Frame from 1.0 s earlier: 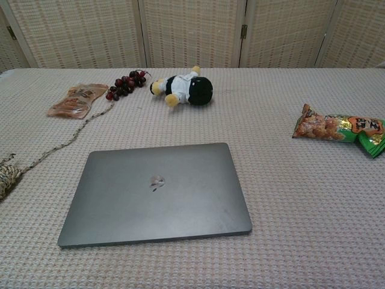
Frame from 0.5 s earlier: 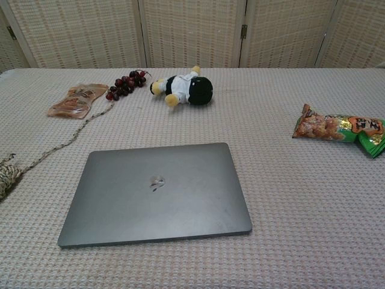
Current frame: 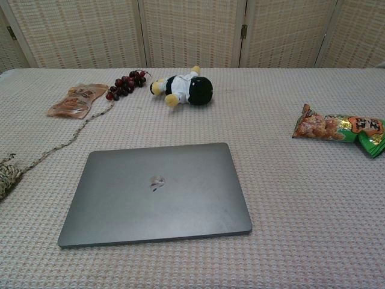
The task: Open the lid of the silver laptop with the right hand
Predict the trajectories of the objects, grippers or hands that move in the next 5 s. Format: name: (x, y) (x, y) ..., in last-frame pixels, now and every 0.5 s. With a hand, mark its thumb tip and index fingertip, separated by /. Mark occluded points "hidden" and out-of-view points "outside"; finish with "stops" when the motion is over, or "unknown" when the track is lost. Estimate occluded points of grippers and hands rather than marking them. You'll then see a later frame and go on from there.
silver laptop: (157, 191) (157, 191) (157, 191) (157, 191) (157, 191) (157, 187) (156, 182) (152, 176) (150, 173) (150, 172) (150, 169)
right hand: outside (348, 187)/(295, 132) (214, 243)/(155, 186) (159, 247)/(103, 202) (148, 245)/(93, 201) (148, 238)/(94, 196) (144, 230)/(91, 191) (137, 210)/(86, 182) (130, 194)/(81, 169) (128, 193)/(80, 169) (135, 193)/(86, 169)
left hand: outside outside outside outside outside outside outside outside (0, 236)/(23, 185) (22, 235)/(64, 194) (30, 236)/(75, 198)

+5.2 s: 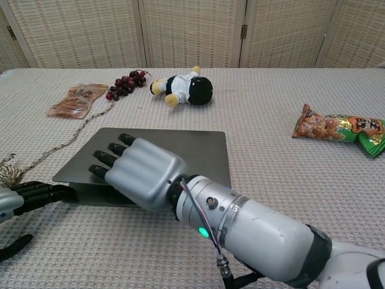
silver laptop: (150, 168) (149, 162) (147, 160) (145, 149) (143, 134) (140, 125) (135, 119) (134, 116) (135, 118) (139, 120) (139, 120)
right hand: (138, 193)/(90, 169) (153, 187)/(106, 164) (163, 161)/(119, 134) (170, 118)/(129, 89) (178, 86)/(142, 59) (184, 67)/(154, 40) (188, 51)/(165, 22) (187, 42)/(169, 8) (205, 31)/(184, 5) (280, 22)/(263, 0) (350, 34)/(340, 0)
left hand: (32, 237)/(77, 199) (32, 236)/(78, 199) (32, 236)/(77, 199) (31, 237)/(76, 199) (32, 237)/(77, 200) (32, 237)/(78, 200) (32, 237)/(77, 200) (31, 236)/(76, 199) (26, 231)/(72, 192) (15, 202)/(51, 160) (0, 172)/(20, 127)

